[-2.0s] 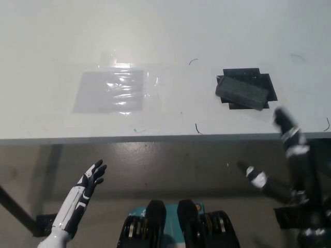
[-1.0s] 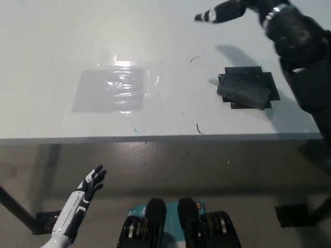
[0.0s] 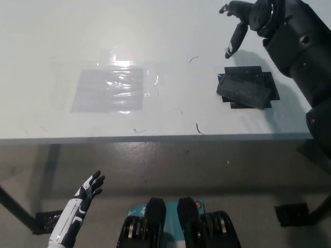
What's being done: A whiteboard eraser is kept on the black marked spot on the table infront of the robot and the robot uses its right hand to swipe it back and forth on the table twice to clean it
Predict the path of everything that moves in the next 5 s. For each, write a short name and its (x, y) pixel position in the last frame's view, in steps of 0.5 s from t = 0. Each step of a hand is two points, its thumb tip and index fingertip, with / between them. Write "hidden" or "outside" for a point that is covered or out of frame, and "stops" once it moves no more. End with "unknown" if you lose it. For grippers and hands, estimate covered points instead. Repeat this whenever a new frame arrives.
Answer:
dark whiteboard eraser: (243, 92) (243, 92) (243, 92) (243, 92) (243, 92) (242, 87) (238, 73) (239, 63) (242, 79) (242, 79) (212, 79)
right robot hand: (227, 57)/(220, 12) (243, 74)/(235, 37) (246, 89)/(238, 55) (247, 96)/(238, 63) (249, 107)/(242, 72) (247, 100)/(244, 72) (236, 76)/(242, 63) (238, 67)/(244, 52) (242, 93)/(244, 65) (244, 96)/(243, 69) (214, 95)/(212, 68)

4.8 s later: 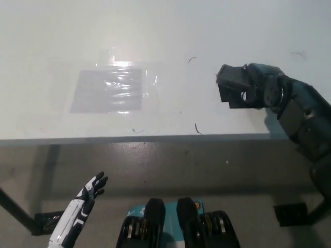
dark whiteboard eraser: (241, 80) (168, 77) (151, 82) (162, 92) (169, 95) (240, 82) (299, 83) (311, 85) (330, 89) (319, 88) (284, 88)
left robot hand: (85, 188)/(103, 172) (86, 188)/(104, 173) (85, 187)/(103, 172) (84, 198)/(103, 183) (84, 209)/(103, 194) (84, 213)/(103, 199) (86, 216)/(105, 202) (87, 215)/(106, 201) (87, 213)/(105, 198) (88, 212)/(106, 197) (89, 210)/(107, 196)
right robot hand: (243, 97)/(242, 69) (171, 92)/(168, 66) (153, 95)/(151, 70) (165, 105)/(162, 80) (171, 108)/(169, 83) (240, 99)/(237, 69) (303, 102)/(303, 72) (318, 104)/(318, 76) (330, 108)/(330, 80) (327, 104)/(320, 75) (296, 101)/(285, 72)

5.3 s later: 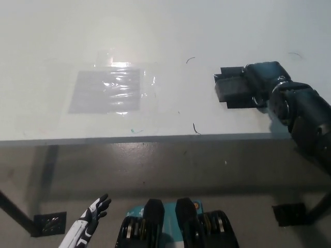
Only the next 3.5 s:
left robot hand: (89, 209)/(108, 194) (89, 209)/(107, 194) (89, 209)/(108, 194) (89, 209)/(108, 195) (90, 209)/(109, 194) (91, 206)/(110, 192) (93, 199)/(112, 185) (94, 194)/(113, 180)
right robot hand: (254, 100)/(243, 71) (251, 98)/(241, 66) (240, 83)/(236, 38) (238, 67)/(251, 15) (222, 172)/(238, 117) (189, 247)/(204, 200) (201, 244)/(214, 190) (200, 240)/(214, 182)

